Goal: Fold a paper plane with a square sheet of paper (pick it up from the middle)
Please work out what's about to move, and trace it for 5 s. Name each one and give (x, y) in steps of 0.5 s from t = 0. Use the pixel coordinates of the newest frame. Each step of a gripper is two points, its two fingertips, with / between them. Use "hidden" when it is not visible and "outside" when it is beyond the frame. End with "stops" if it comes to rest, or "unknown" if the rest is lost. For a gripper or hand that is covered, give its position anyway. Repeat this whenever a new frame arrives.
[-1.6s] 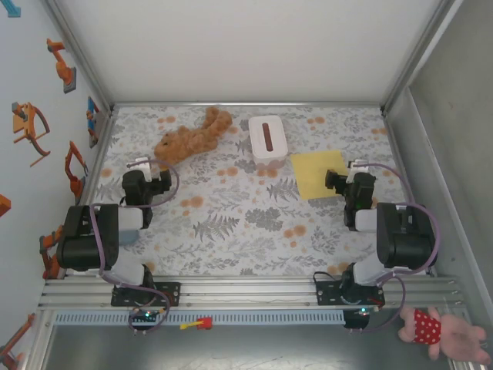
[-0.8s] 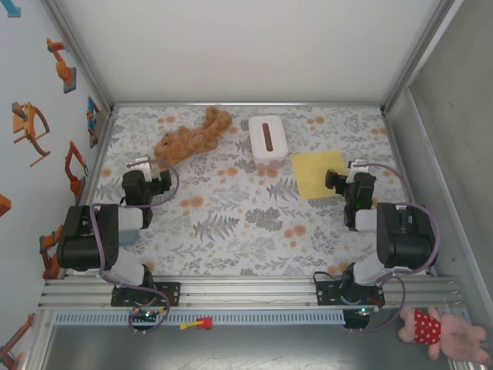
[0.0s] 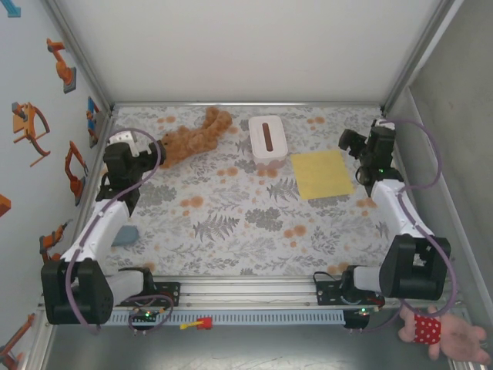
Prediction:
yellow square sheet of paper: (321, 174) (321, 174) (321, 174) (321, 174) (296, 186) (270, 197) (255, 204) (255, 204) (254, 203) (253, 200) (251, 198)
robot's left gripper: (130, 151)/(157, 144) (159, 163)/(179, 152) (190, 171)/(211, 160) (197, 173)/(216, 162) (196, 174)/(215, 162) (194, 180)/(212, 167) (222, 198)/(232, 192) (232, 202)/(235, 199) (232, 202)/(235, 201) (235, 201)/(237, 200) (234, 201)/(241, 195)
robot's right gripper: (349, 135)/(375, 146) (327, 155)/(337, 162) (321, 163)/(330, 169) (320, 168)/(328, 174) (310, 183)/(319, 189) (264, 197)/(271, 204) (269, 185)/(277, 188) (270, 198)/(276, 199) (269, 198)/(275, 200) (263, 197)/(268, 200) (258, 197)/(263, 200)

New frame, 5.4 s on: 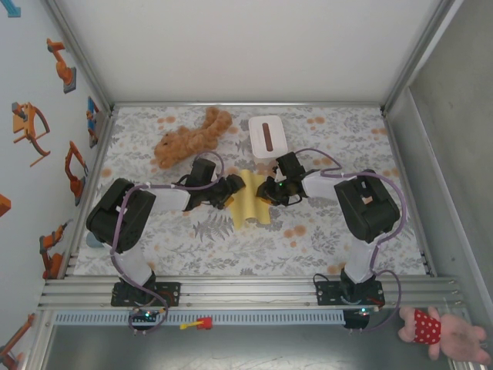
yellow square sheet of paper: (250, 197) (245, 200) (246, 200) (241, 184) (246, 173) (247, 171) (248, 170) (268, 171) (267, 191) (257, 198) (247, 202)
robot's left gripper: (234, 198)/(245, 188) (234, 200)/(246, 189) (236, 196)/(243, 192) (237, 175)/(240, 172) (244, 163)/(245, 161) (241, 161)/(242, 159) (238, 164)/(240, 160) (216, 181)/(230, 169) (208, 189)/(224, 176) (217, 199)/(232, 189) (227, 203)/(242, 196)
robot's right gripper: (257, 197)/(261, 200) (249, 200)/(253, 203) (250, 197)/(255, 199) (263, 170)/(273, 178) (255, 163)/(260, 173) (255, 164)/(256, 169) (257, 167)/(257, 167) (275, 161)/(275, 161) (260, 179)/(260, 179) (247, 189)/(247, 189) (249, 196)/(249, 196)

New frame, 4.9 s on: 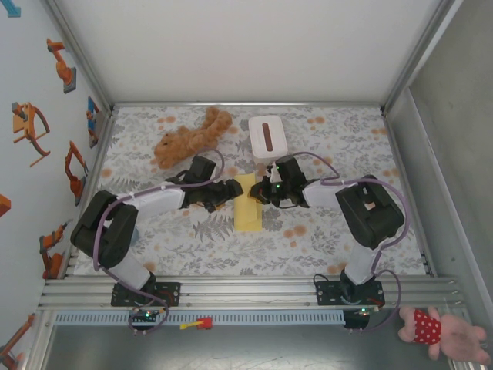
robot's left gripper: (226, 203)/(241, 195) (230, 205)/(242, 200) (233, 206)/(241, 203) (233, 206)/(243, 205) stops
robot's right gripper: (248, 195)/(248, 195) (249, 197)/(249, 197) (253, 194)/(258, 199) (268, 192)/(275, 196) (269, 193)/(276, 196) (268, 196)/(275, 199) (268, 196)/(275, 199) (267, 195)/(273, 199) (260, 199)/(262, 201) (256, 201)/(256, 201) (256, 203)/(256, 203)

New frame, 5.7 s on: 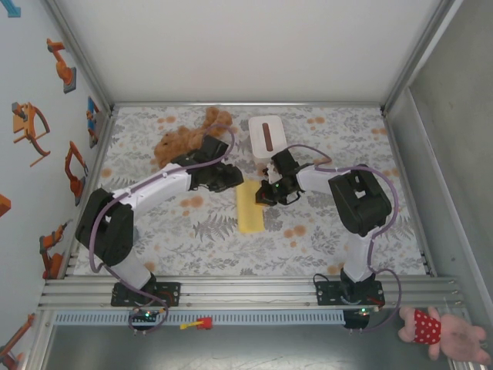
robot's left gripper: (234, 184)/(241, 182) (250, 201)/(251, 201) (249, 205)/(249, 205) (244, 206)/(244, 206) (226, 205)/(226, 205) (245, 200)/(245, 200) (238, 199)/(238, 199) (232, 191)/(232, 191) (242, 193)/(242, 193) (227, 187)/(227, 187) (243, 188)/(243, 188)

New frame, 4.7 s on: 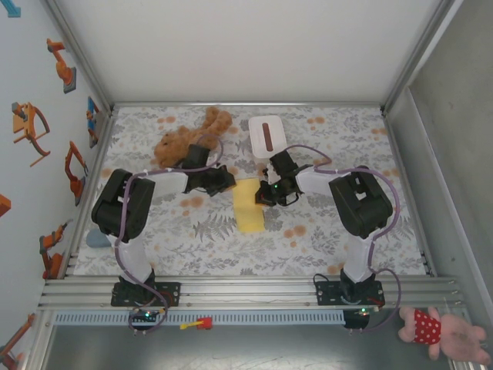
robot's left gripper: (236, 185)/(236, 185) (240, 187)/(240, 187) (230, 178)/(230, 178) (244, 200)/(244, 200) (244, 206)/(244, 206) (238, 210)/(238, 210) (239, 203)/(239, 203) (240, 216)/(240, 216) (233, 213)/(233, 213) (244, 213)/(244, 213) (241, 221)/(241, 221)

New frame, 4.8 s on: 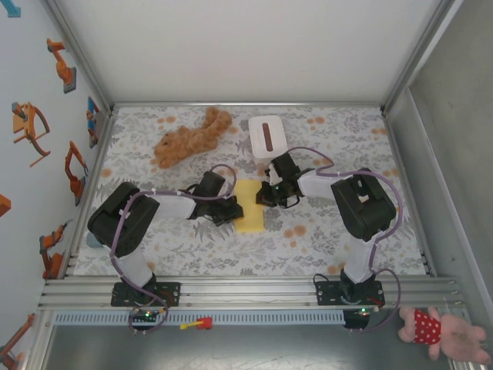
robot's left gripper: (244, 217)/(244, 217) (235, 229)/(235, 229) (244, 218)/(244, 218) (240, 229)/(240, 229) (235, 217)/(241, 215) (238, 203)/(247, 199) (244, 191)/(251, 187) (245, 198)/(251, 195) (238, 200)/(244, 197) stops
robot's right gripper: (259, 205)/(259, 205) (259, 205)/(259, 205) (259, 205)/(259, 205) (259, 205)/(259, 205) (262, 203)/(264, 204) (271, 198)/(283, 202) (269, 198)/(279, 203) (268, 200)/(277, 204) (268, 210)/(276, 214) (262, 223)/(268, 226) (261, 223)/(266, 226)

